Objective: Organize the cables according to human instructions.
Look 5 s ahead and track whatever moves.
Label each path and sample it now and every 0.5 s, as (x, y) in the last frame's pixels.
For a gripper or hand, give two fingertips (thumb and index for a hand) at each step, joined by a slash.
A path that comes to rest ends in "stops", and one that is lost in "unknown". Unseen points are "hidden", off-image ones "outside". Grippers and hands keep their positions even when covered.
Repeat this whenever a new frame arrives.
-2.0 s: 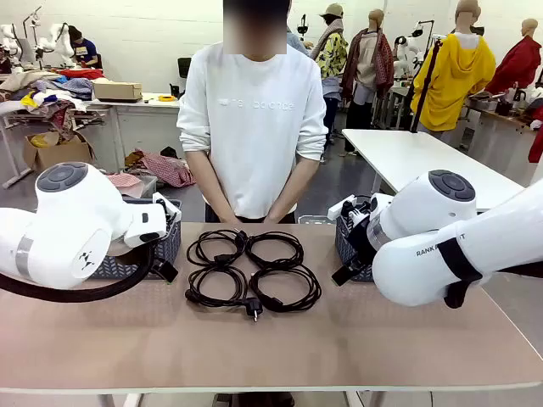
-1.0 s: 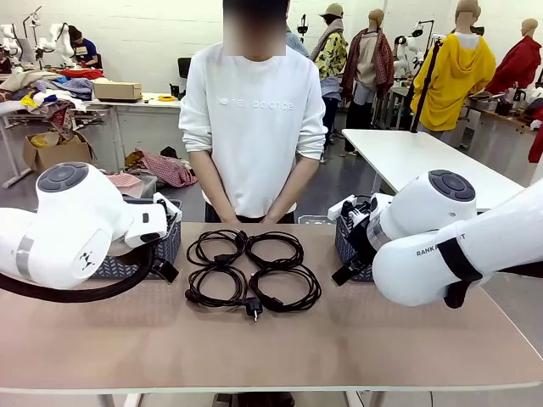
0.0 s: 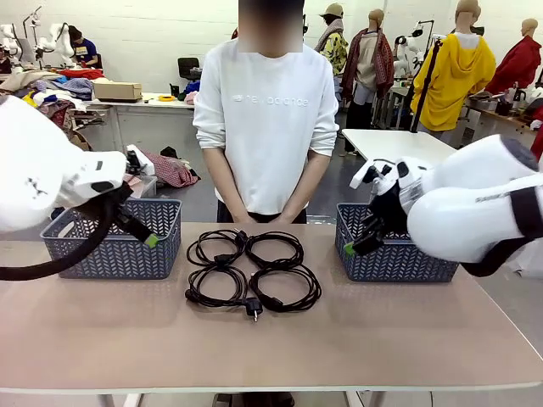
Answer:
hand on the left: (259, 227)/(256, 239) (264, 228)/(262, 239) (266, 227)/(263, 239) (250, 226)/(246, 238) (230, 222)/(224, 233) (171, 180)/(165, 194) (155, 183)/(145, 202) (150, 188)/(138, 211) (148, 192)/(137, 215) (146, 192)/(135, 215) outside
hand on the right: (267, 228)/(269, 239) (272, 228)/(274, 239) (273, 228)/(275, 239) (284, 226)/(288, 238) (311, 224)/(316, 236) (313, 223)/(316, 236) (316, 223)/(319, 235) (316, 224)/(319, 236) (310, 223)/(313, 235) stops
robot's left gripper: (153, 243)/(131, 225) (133, 225)/(113, 211) (118, 222)/(99, 208) (118, 221)/(99, 208) (118, 221)/(99, 207) (119, 221)/(99, 208) (119, 221)/(99, 208) (119, 221)/(99, 208) (122, 222)/(103, 208) (165, 235)/(153, 212) (203, 264)/(199, 238)
robot's right gripper: (365, 227)/(348, 250) (385, 202)/(371, 224) (394, 197)/(381, 219) stops

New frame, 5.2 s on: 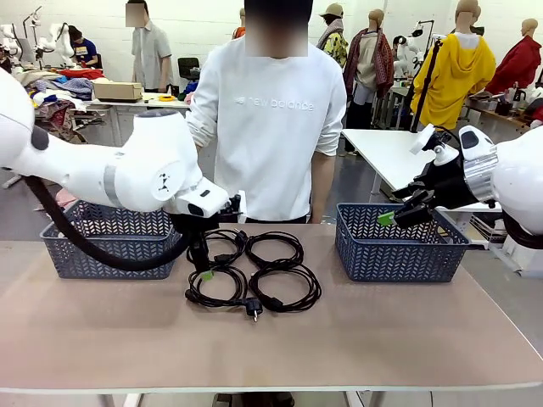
coiled black power cable: (221, 289) (221, 289) (221, 289) (221, 289) (221, 289) (221, 289) (221, 289) (221, 290) (212, 274) (198, 247) (184, 220)
hand on the left: outside outside outside outside (146, 193)/(136, 215) (148, 193)/(137, 215) (148, 193)/(137, 215) (148, 193)/(137, 215) (161, 197)/(152, 217) (184, 204)/(177, 220) (207, 211)/(201, 222)
robot's left gripper: (208, 276)/(205, 249) (211, 292)/(209, 265) (210, 289)/(208, 263) (213, 305)/(213, 278) (216, 315)/(218, 288) (220, 313)/(221, 288) (220, 314)/(221, 298) (221, 310)/(221, 305) (221, 310)/(221, 306) (219, 284)/(219, 280) (193, 234)/(193, 230)

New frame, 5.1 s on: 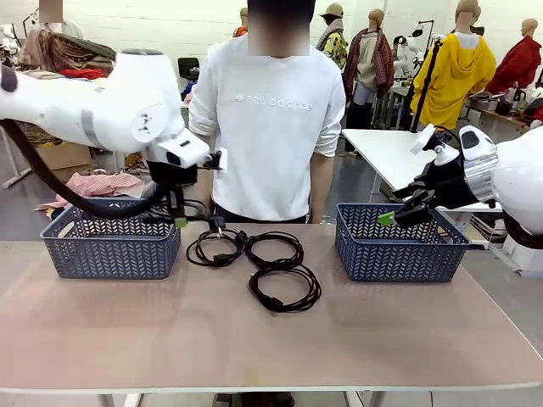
coiled black power cable: (181, 215) (158, 210) (138, 210) (127, 211) (125, 236) (124, 252) stops
robot's left gripper: (184, 226)/(184, 222) (145, 211)/(145, 207) (132, 211)/(131, 207) (129, 218)/(128, 215) (133, 218)/(129, 205) (133, 219)/(125, 199) (133, 220)/(125, 201) (135, 221)/(126, 202) (165, 228)/(154, 209) (186, 249)/(172, 229) (186, 269)/(172, 247)

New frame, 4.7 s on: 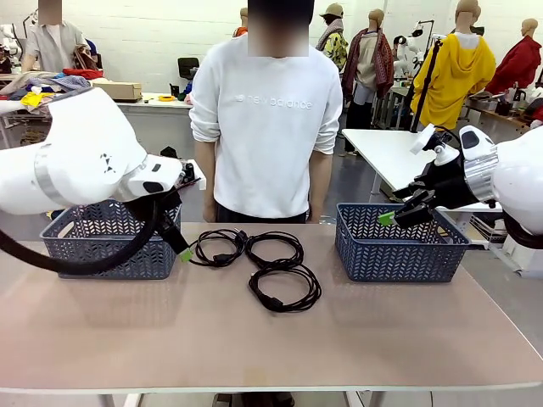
hand on the left: (216, 220)/(212, 229) (216, 220)/(212, 229) (213, 218)/(208, 226) (195, 193)/(195, 203) (149, 176)/(139, 195) (143, 191)/(131, 212) (141, 191)/(129, 213) (141, 193)/(130, 215) (140, 195)/(128, 214) (136, 197)/(125, 216) (135, 194)/(124, 214)
robot's left gripper: (187, 258)/(173, 237) (186, 268)/(173, 246) (187, 267)/(173, 244) (187, 266)/(173, 244) (187, 266)/(173, 244) (187, 266)/(173, 244) (187, 266)/(173, 244) (194, 261)/(179, 239) (215, 244)/(198, 225) (231, 243)/(212, 225) (237, 245)/(219, 227)

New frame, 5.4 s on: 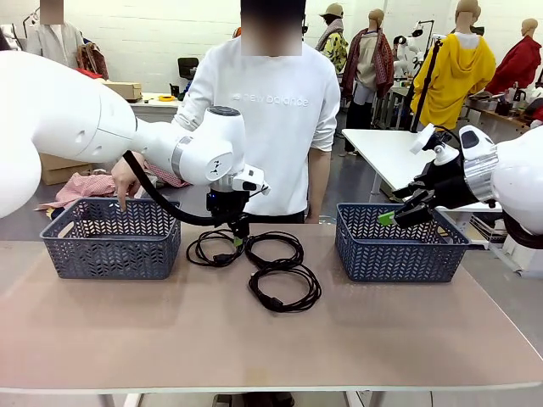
coiled black power cable: (217, 248) (217, 248) (217, 248) (217, 248) (217, 248) (217, 248) (216, 248) (216, 248) (215, 248) (214, 224) (214, 200)
hand on the left: (134, 192)/(123, 212) (135, 191)/(124, 210) (136, 191)/(125, 209) (137, 191)/(126, 208) (137, 191)/(126, 207) (138, 192)/(129, 208) (138, 192)/(129, 208) (138, 192)/(128, 208) (137, 192)/(128, 208) (169, 194)/(162, 209) (204, 203)/(200, 215)
robot's left gripper: (238, 244)/(220, 227) (238, 247)/(221, 229) (240, 252)/(222, 236) (242, 259)/(224, 242) (244, 263)/(226, 248) (242, 266)/(227, 254) (238, 263)/(232, 257) (235, 262)/(232, 259) (233, 259)/(229, 256) (230, 231)/(226, 228) (233, 210)/(230, 207)

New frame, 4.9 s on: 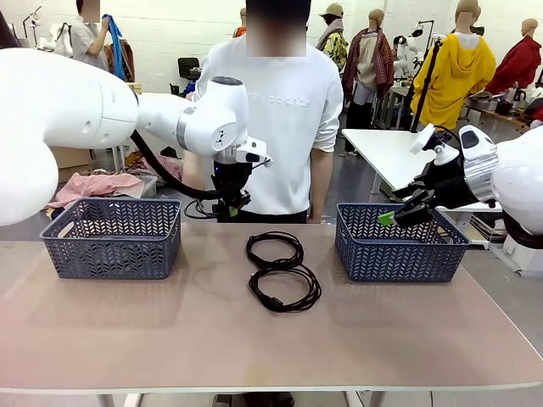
coiled black power cable: (216, 205) (194, 188) (151, 189) (117, 201) (118, 207) (128, 236) (131, 243) stops
hand on the left: (199, 198)/(194, 211) (216, 215)/(213, 224) (218, 216)/(214, 225) (218, 216)/(215, 225) (217, 216)/(215, 225) (217, 216)/(215, 225) (217, 217)/(214, 226) (216, 218)/(213, 227) stops
robot's left gripper: (234, 214)/(230, 211) (215, 193)/(211, 189) (163, 199)/(159, 195) (134, 210)/(130, 206) (135, 215)/(131, 211) (143, 216)/(130, 205) (152, 213)/(131, 197) (156, 213)/(134, 199) (156, 213)/(134, 198) (156, 213)/(135, 198) (179, 227)/(157, 213)

